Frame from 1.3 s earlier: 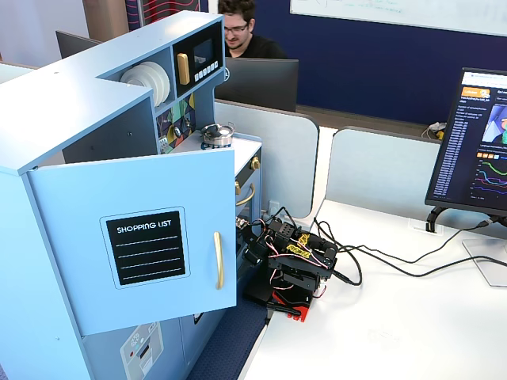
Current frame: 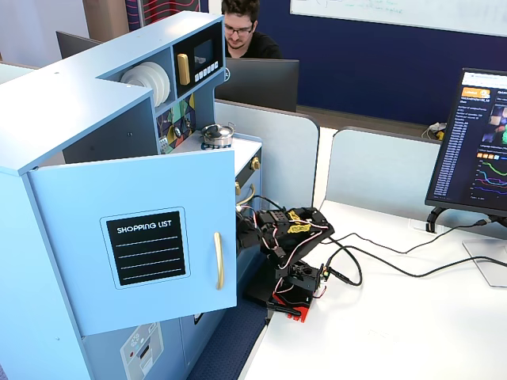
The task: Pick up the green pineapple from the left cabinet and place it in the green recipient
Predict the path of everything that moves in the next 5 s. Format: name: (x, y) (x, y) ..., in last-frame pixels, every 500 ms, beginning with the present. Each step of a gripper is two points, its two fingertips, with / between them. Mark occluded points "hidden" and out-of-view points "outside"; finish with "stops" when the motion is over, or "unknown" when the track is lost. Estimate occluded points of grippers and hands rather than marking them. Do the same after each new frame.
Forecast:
black robot gripper: (206, 245)/(203, 252) (196, 242)/(189, 255) (184, 241)/(175, 256) (172, 241)/(164, 255) (163, 239)/(158, 251) (160, 230)/(156, 240) (167, 195)/(162, 204) (175, 160)/(169, 168) (169, 147)/(163, 155) (176, 154)/(167, 165) (200, 189)/(193, 198)

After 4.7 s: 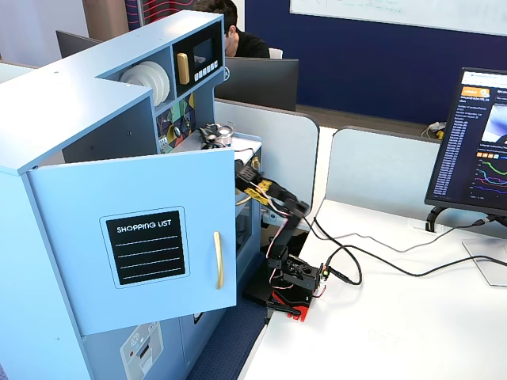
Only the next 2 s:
black robot gripper: (185, 158)/(173, 170) (210, 210)/(206, 217) (216, 251)/(213, 255) (219, 256)/(218, 260) (219, 256)/(218, 260)

